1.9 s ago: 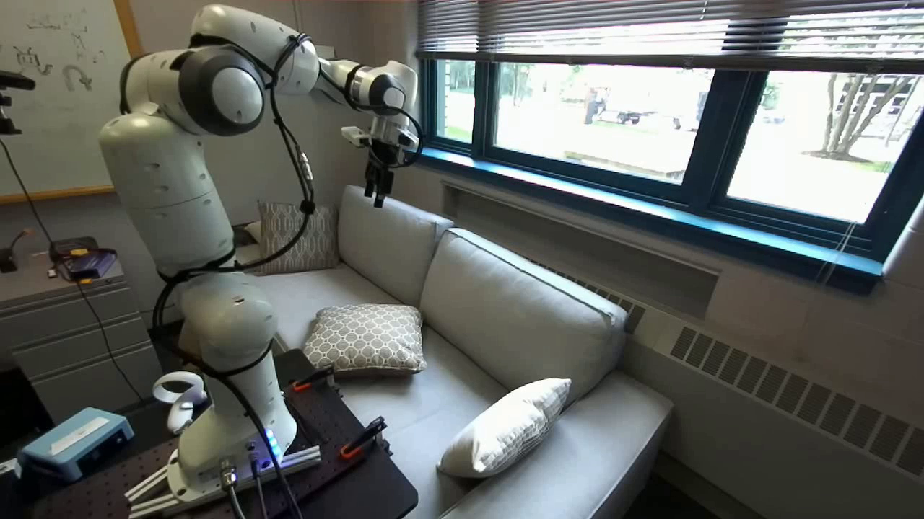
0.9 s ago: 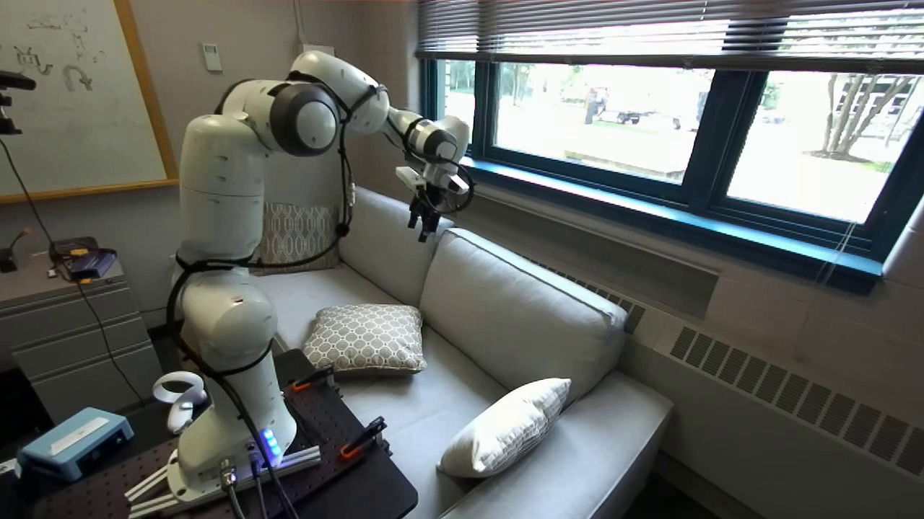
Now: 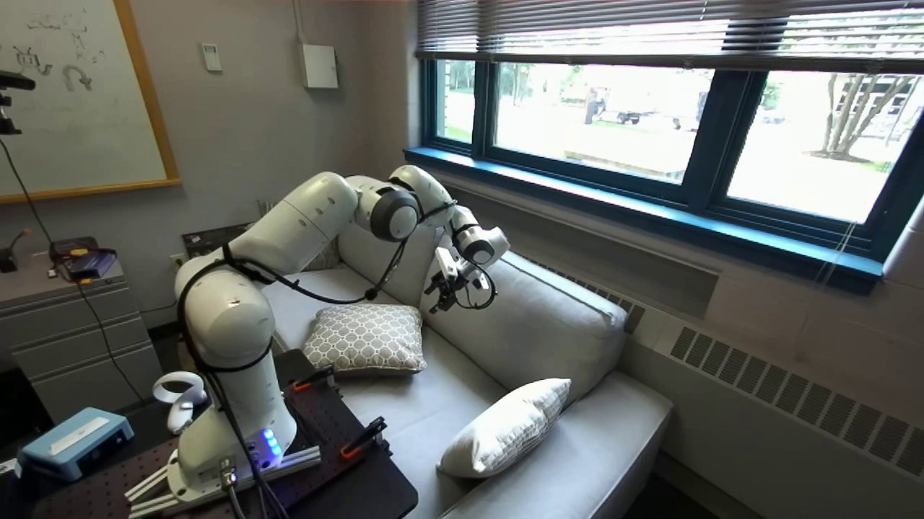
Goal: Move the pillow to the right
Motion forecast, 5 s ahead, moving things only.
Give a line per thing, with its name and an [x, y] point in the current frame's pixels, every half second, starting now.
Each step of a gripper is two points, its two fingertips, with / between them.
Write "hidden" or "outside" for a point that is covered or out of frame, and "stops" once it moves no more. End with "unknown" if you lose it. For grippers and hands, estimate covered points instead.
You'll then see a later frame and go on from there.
gripper: [432, 311]/[427, 294] [431, 317]/[430, 303] [444, 314]/[449, 301] [461, 341]/[467, 327] [453, 340]/[460, 326] [453, 336]/[460, 322] [440, 349]/[448, 335] [419, 369]/[428, 355] [414, 375]/[427, 361] [409, 370]/[423, 356] [399, 367]/[413, 352]

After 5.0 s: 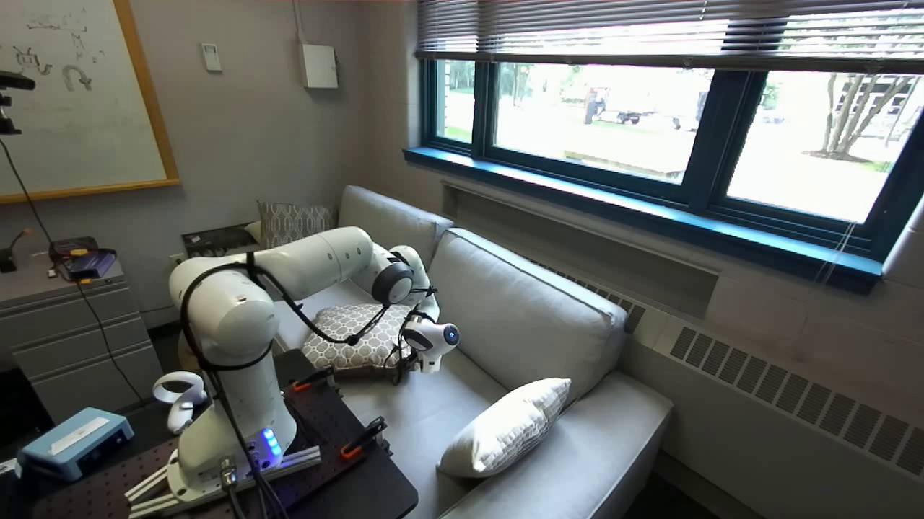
grey patterned pillow: [364, 340] [361, 339] [359, 338] [364, 337] [372, 337] [381, 338] [408, 347] [435, 357] [458, 356] [468, 343] [468, 347]
gripper: [399, 367]/[413, 352] [389, 358]/[394, 350] [386, 352]/[386, 350] [386, 338]/[386, 337] [405, 313]/[405, 313] [419, 307]/[419, 307] [436, 313]/[436, 313] [465, 316]/[465, 316] [490, 285]/[490, 285] [489, 266]/[489, 266] [489, 284]/[489, 284]

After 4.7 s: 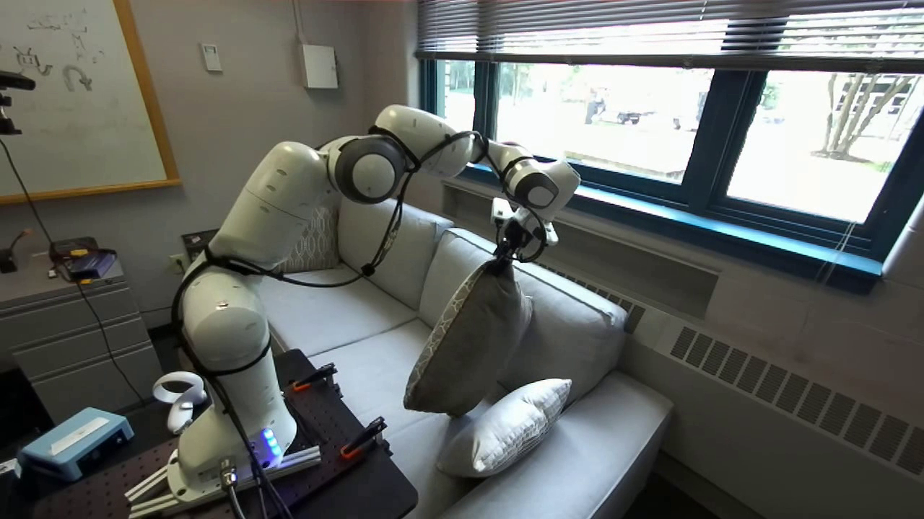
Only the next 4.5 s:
grey patterned pillow: [468, 342] [468, 351] [467, 361] [461, 375] [457, 388] [459, 394] [461, 400] stops
gripper: [489, 273]/[489, 273] [488, 290]/[488, 290] [489, 301]/[489, 301] [474, 324]/[474, 324] [449, 330]/[449, 330] [439, 340]/[439, 340] [456, 376]/[456, 376] [458, 396]/[472, 387] [459, 400]/[485, 382] [458, 382]/[485, 361]

